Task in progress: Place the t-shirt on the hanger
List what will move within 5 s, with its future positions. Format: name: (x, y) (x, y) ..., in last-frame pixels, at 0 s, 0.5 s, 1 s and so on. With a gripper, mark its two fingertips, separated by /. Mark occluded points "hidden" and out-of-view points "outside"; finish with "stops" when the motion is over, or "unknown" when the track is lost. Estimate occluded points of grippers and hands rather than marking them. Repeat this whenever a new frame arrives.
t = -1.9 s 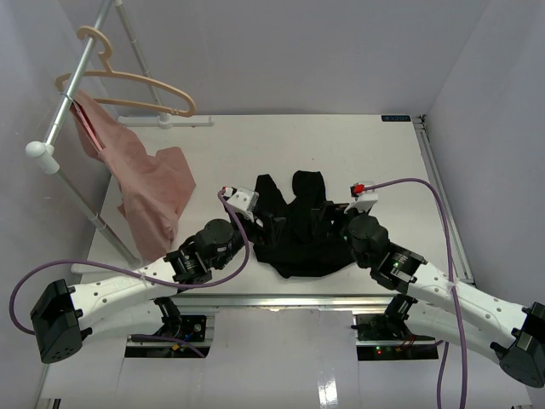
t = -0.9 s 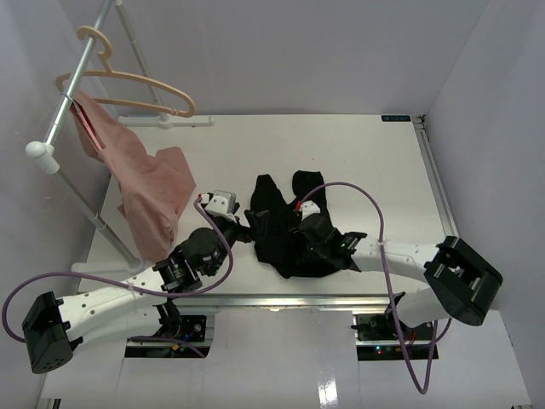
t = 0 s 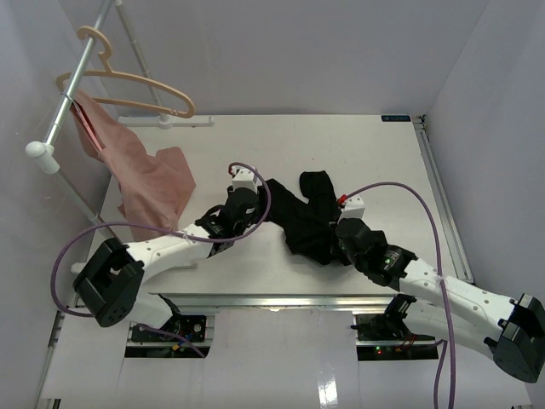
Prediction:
black t-shirt: (317, 222) (316, 220) (311, 208) (311, 194) (320, 192) (317, 199) (299, 206) (290, 206) stops
robot's left gripper: (252, 204)/(269, 205) (268, 215)/(282, 215) (262, 184)/(262, 184) (250, 173)/(250, 173) (253, 178)/(253, 178) (238, 177)/(238, 177) (244, 188)/(244, 188) (226, 168)/(245, 166) (269, 211)/(283, 219) (283, 236)/(288, 242) (304, 197)/(304, 197)
robot's right gripper: (330, 233)/(331, 233) (330, 236)/(330, 236) (337, 213)/(338, 213) (362, 185)/(362, 185) (372, 179)/(373, 179) (404, 154)/(404, 154) (337, 156)/(339, 156) (318, 163)/(334, 160) (321, 212)/(336, 210) (333, 206)/(348, 205) (329, 214)/(343, 213)

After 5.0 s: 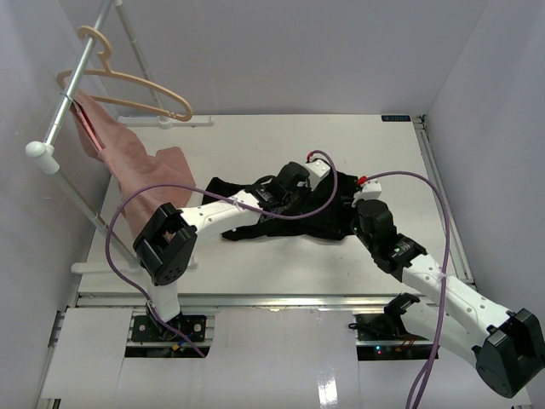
black t-shirt: (287, 205) (287, 205) (287, 205) (287, 205) (293, 205) (295, 206) (297, 209) (300, 211) (301, 211) (301, 211) (298, 207)
robot's left gripper: (302, 200)/(302, 200) (269, 173)/(269, 173) (253, 174)/(253, 174) (246, 194)/(249, 194) (257, 223)/(271, 229) (270, 230)/(270, 230) (260, 183)/(260, 183) (281, 220)/(292, 228) (287, 228)/(298, 238) (292, 236)/(296, 240) (288, 210)/(288, 210)
robot's right gripper: (330, 214)/(345, 212) (294, 237)/(304, 232) (274, 234)/(285, 227) (277, 233)/(280, 231) (290, 233)/(291, 233) (299, 231)/(299, 231) (321, 232)/(322, 232) (321, 234)/(322, 234) stops

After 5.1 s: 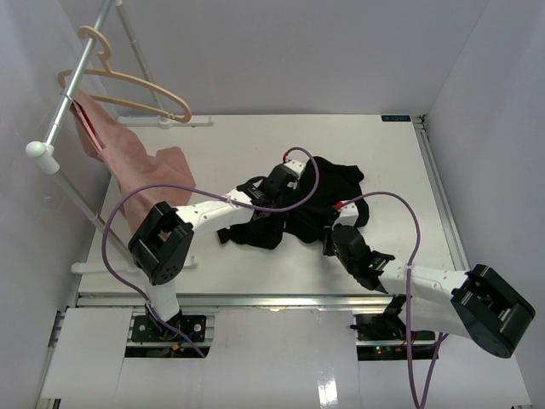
robot's left gripper: (281, 205)/(281, 205) (275, 200)/(275, 200) (282, 200)/(282, 200) (281, 203)/(281, 203) (280, 202)/(280, 202) (279, 202)/(279, 202) (278, 202)/(278, 202) (278, 202)/(278, 202) (283, 199)/(283, 199) (276, 193)/(286, 196) (277, 221)/(286, 226)
robot's right gripper: (323, 234)/(324, 234) (316, 234)/(327, 231) (290, 227)/(302, 221) (281, 222)/(293, 219) (282, 224)/(292, 222) (288, 230)/(295, 229) (295, 231)/(301, 230) (297, 229)/(297, 228) (308, 221)/(308, 221) (318, 219)/(319, 219) (316, 220)/(316, 220)

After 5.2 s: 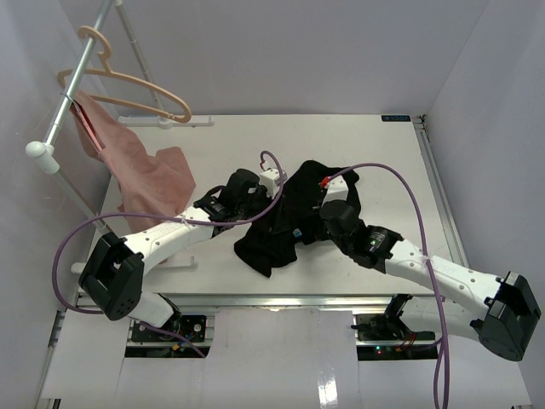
robot's left gripper: (280, 221)/(290, 227) (281, 225)/(290, 230) (281, 229)/(292, 235) (281, 233)/(281, 233) (276, 230)/(290, 236) (274, 241)/(287, 245) (278, 242)/(278, 242) (278, 235)/(278, 235) stops
robot's right gripper: (315, 219)/(316, 219) (316, 220)/(316, 220) (316, 220)/(316, 220) (315, 218)/(316, 218) (316, 218)/(316, 218) (317, 218)/(317, 218) (317, 218)/(317, 218) (312, 222)/(321, 220) (316, 222)/(328, 219) stops

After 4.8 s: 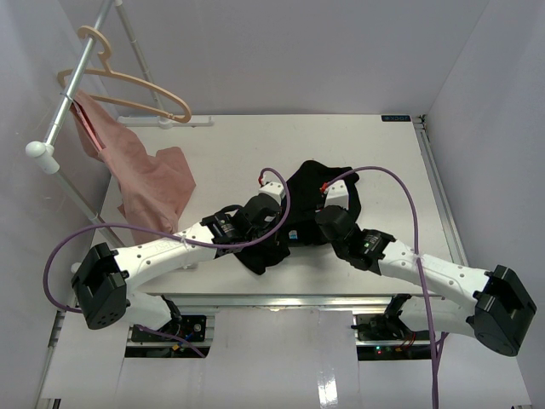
robot's left gripper: (277, 232)/(277, 232) (277, 231)/(277, 231) (277, 231)/(277, 231) (277, 231)/(277, 231) (277, 231)/(277, 231) (263, 213)/(282, 218) (220, 140)/(248, 137) (172, 127)/(196, 116) (153, 114)/(175, 103) (144, 109)/(162, 101) (140, 104)/(153, 98)
robot's right gripper: (324, 220)/(332, 219) (329, 219)/(329, 219) (327, 219)/(332, 218) (325, 213)/(329, 213) (327, 212)/(328, 212) (323, 217)/(323, 216) (316, 221)/(317, 221) stops

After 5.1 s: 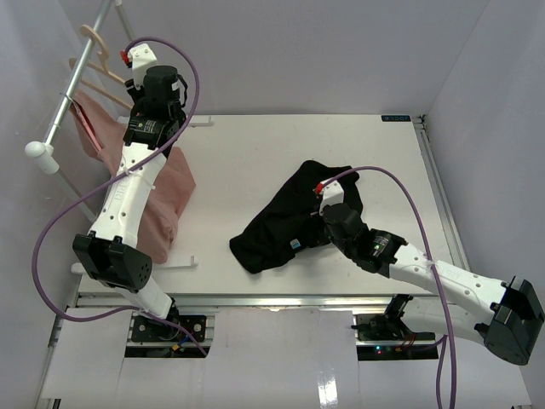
black t-shirt: (297, 217) (297, 217) (297, 217) (298, 218) (300, 220) (303, 223) (307, 223) (309, 223) (311, 223) (315, 220) (334, 222)
beige plastic hanger: (113, 84) (122, 72) (142, 67) (215, 143) (262, 194) (271, 208) (273, 216) (278, 222) (280, 216) (289, 208) (301, 194)
robot's left gripper: (141, 103)/(151, 99) (140, 94)/(140, 94) (161, 97)/(161, 97) (216, 165)/(216, 165) (254, 218)/(254, 218) (241, 223)/(241, 223) (237, 232)/(237, 232) (244, 236)/(244, 236) (246, 229)/(246, 229) (253, 224)/(253, 224) (270, 209)/(270, 209)
robot's right gripper: (315, 221)/(315, 221) (314, 222)/(315, 222) (314, 222)/(314, 222) (316, 223)/(317, 222) (339, 202)/(339, 202) (345, 196)/(345, 196) (351, 191)/(351, 191) (350, 191)/(351, 191) (349, 192)/(349, 192) (343, 188)/(343, 188) (337, 168)/(337, 168)

